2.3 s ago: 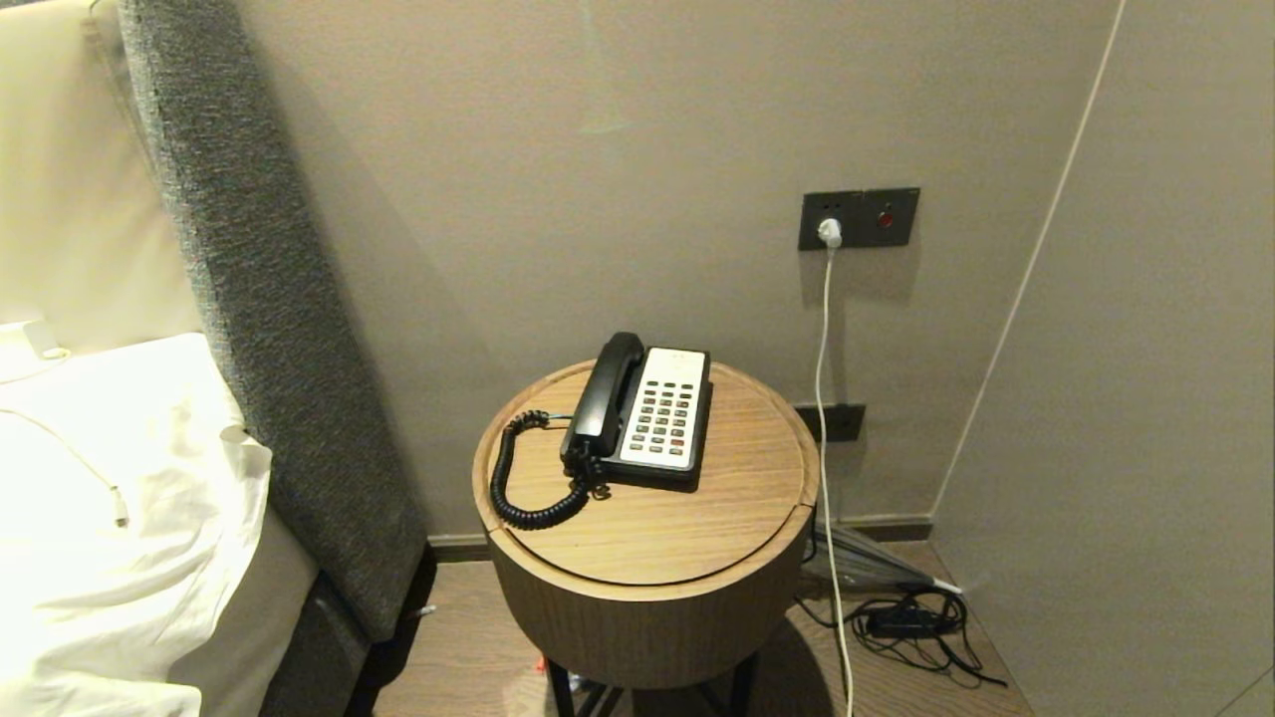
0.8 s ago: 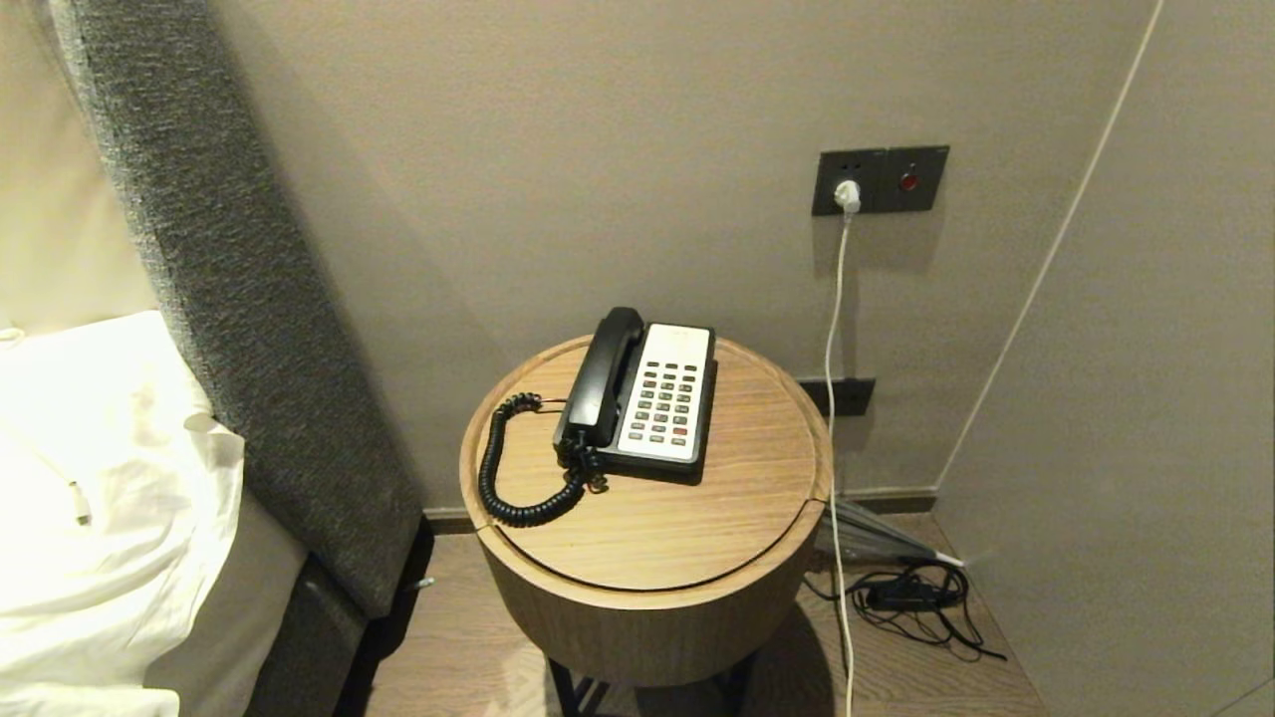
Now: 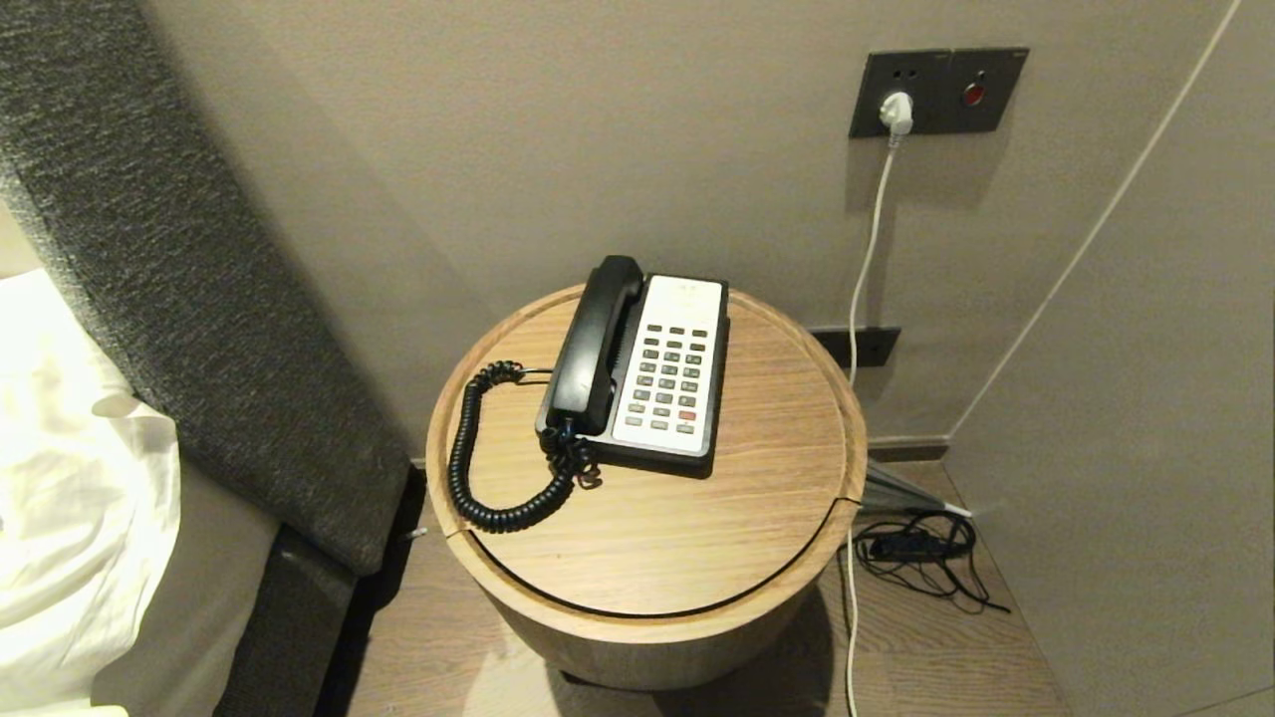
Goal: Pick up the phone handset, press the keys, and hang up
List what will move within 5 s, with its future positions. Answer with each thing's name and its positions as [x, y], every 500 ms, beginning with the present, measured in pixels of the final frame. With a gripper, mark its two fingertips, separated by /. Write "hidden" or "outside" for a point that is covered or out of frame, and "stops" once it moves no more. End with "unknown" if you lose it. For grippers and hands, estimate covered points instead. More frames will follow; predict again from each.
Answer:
black phone handset: [594, 345] [588, 328] [584, 320] stops
robot's left gripper: outside outside outside outside outside outside [249, 138]/[254, 138] [447, 219]/[452, 219] [528, 268]/[543, 272] [524, 276]/[611, 303] [525, 266]/[635, 298]

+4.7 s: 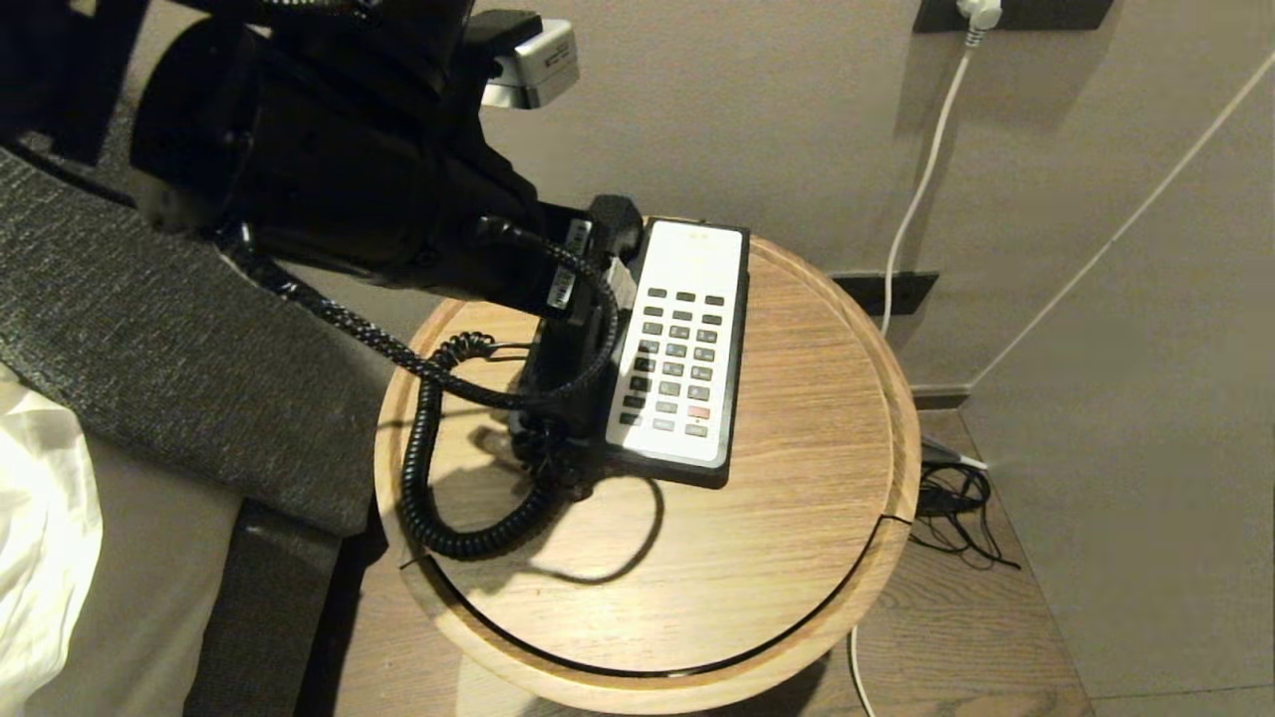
black phone handset: [584, 319] [584, 319] [584, 319] [578, 316] [569, 310] [534, 277] [433, 151] [129, 77] hidden hidden hidden
robot's left gripper: [525, 263]/[628, 292] [521, 278]/[633, 312] [517, 281]/[629, 313] [553, 285]/[601, 297] [552, 280]/[600, 291] [526, 243]/[578, 253] [450, 139]/[510, 132] outside outside outside outside

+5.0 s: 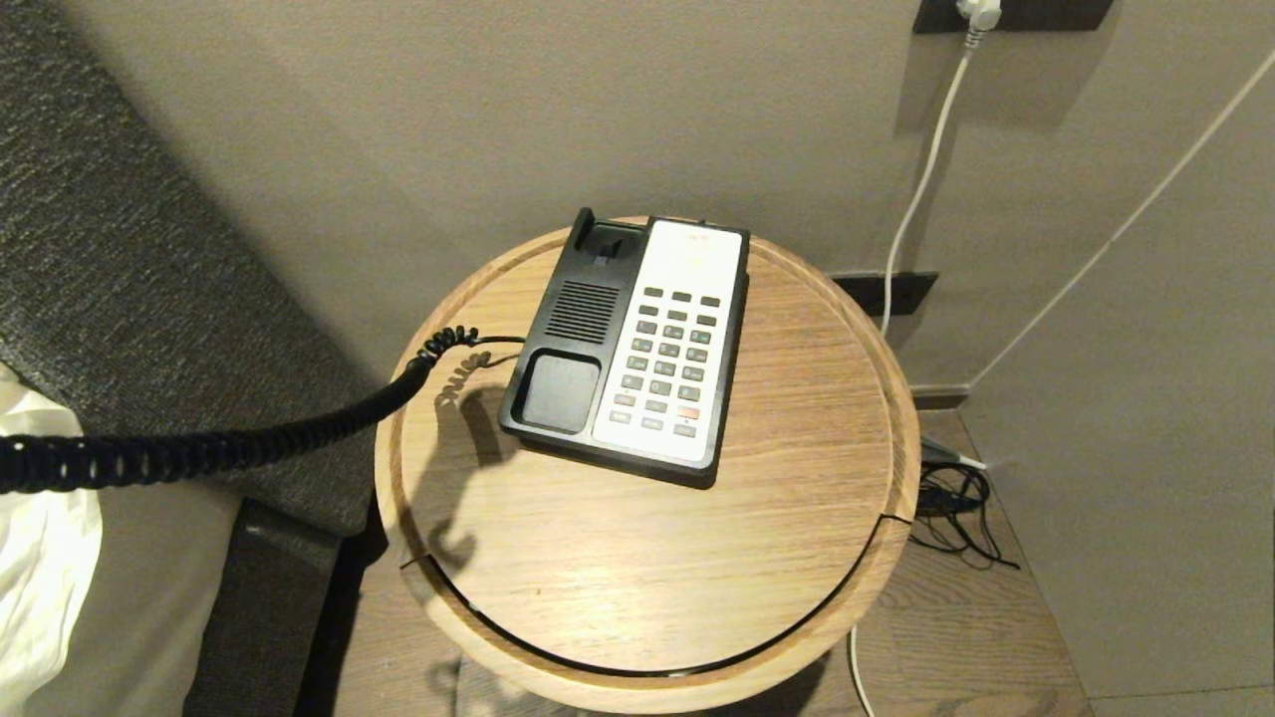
robot's right gripper: outside outside outside outside [910, 272]/[911, 274] [699, 290]/[702, 291] [650, 304]/[653, 305] [637, 322]/[640, 323] [639, 318]/[642, 319] [639, 310]/[642, 311] [654, 340]/[657, 340]

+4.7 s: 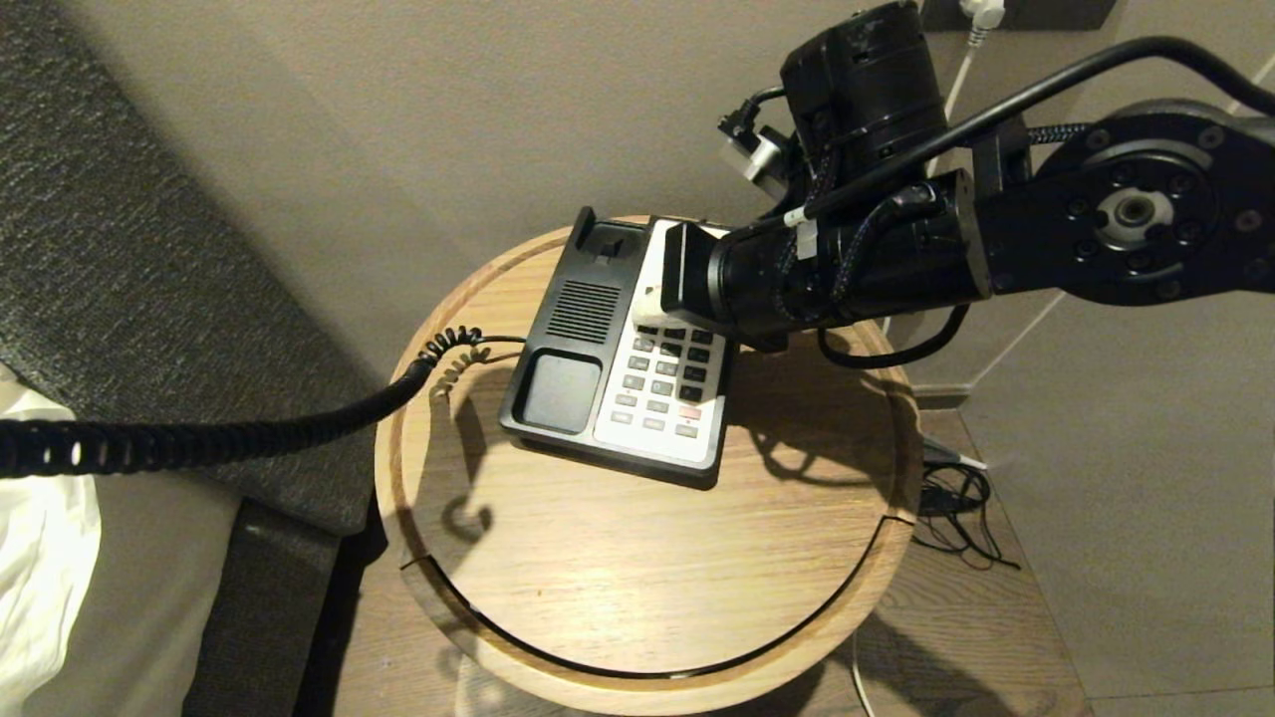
robot's right gripper: [642, 318]/[644, 319] [655, 332]/[657, 332] [660, 298]/[662, 299] [679, 320]/[681, 321] [681, 336]/[684, 336] [686, 352]/[688, 353] [693, 370]/[696, 371] [683, 343]/[685, 344] [678, 333]/[680, 334] [665, 353]/[667, 354] [663, 359]/[665, 359]

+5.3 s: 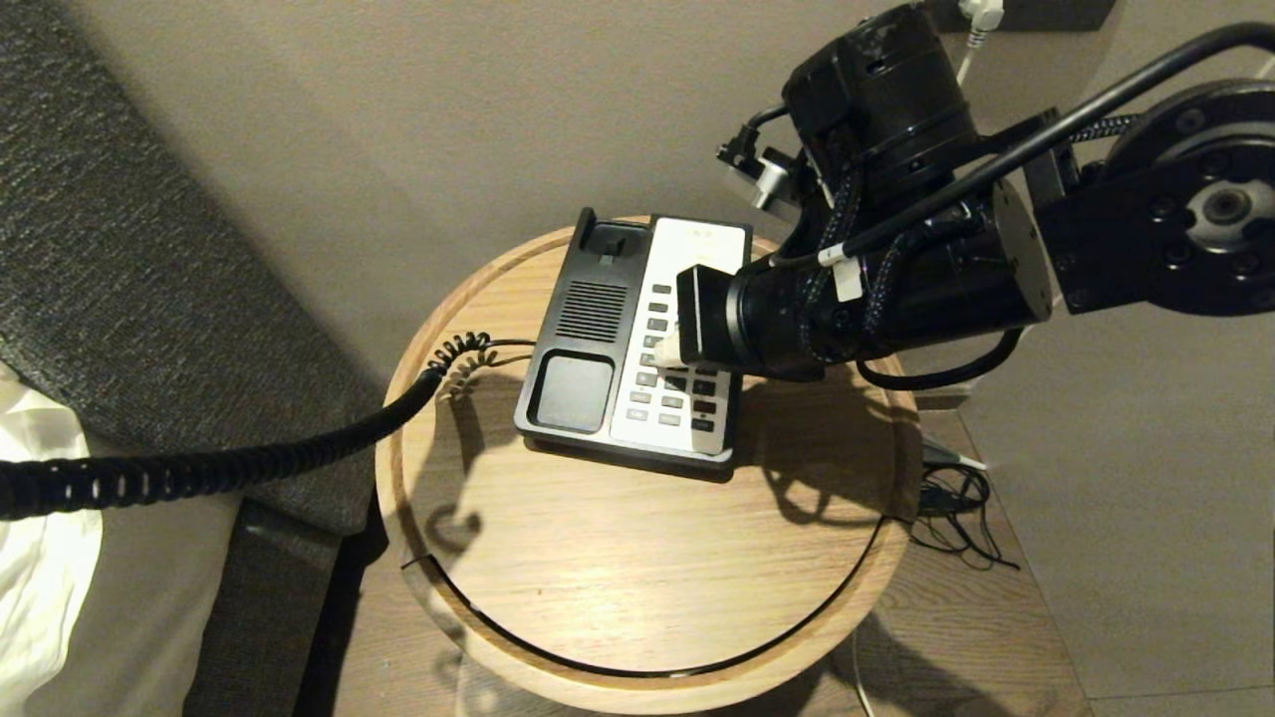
robot's left gripper: outside outside outside outside outside outside outside outside outside outside [277, 188]/[316, 141]
robot's right gripper: [666, 355]/[669, 356] [654, 342]/[656, 342] [646, 352]/[648, 352] [646, 355]/[648, 355] [648, 341]/[651, 341] [686, 385]/[689, 385] [700, 399]/[702, 399] [703, 418]/[705, 418] [702, 405]/[705, 405] [755, 344]/[758, 345] [1002, 175]/[1004, 177]

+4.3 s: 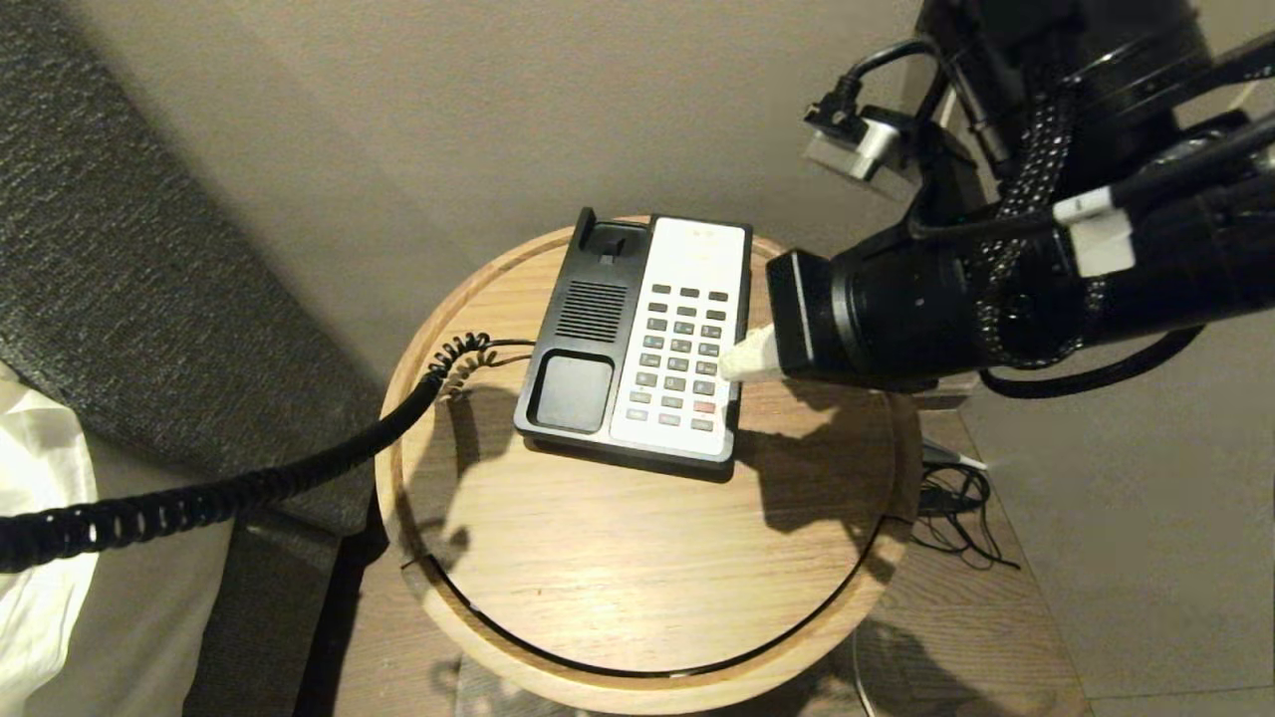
robot's left gripper: outside [188, 174]/[204, 106] [427, 213]/[486, 195] [558, 265]/[614, 265] [559, 276]/[610, 282] [570, 286]/[619, 293] [573, 279]/[622, 287] [565, 269]/[616, 276] [575, 282]/[624, 290] [580, 290]/[628, 298] [560, 286]/[650, 301]
robot's right gripper: [726, 368]/[728, 368] [890, 239]/[892, 241] [1272, 99]/[1272, 102] outside outside outside outside outside outside outside outside

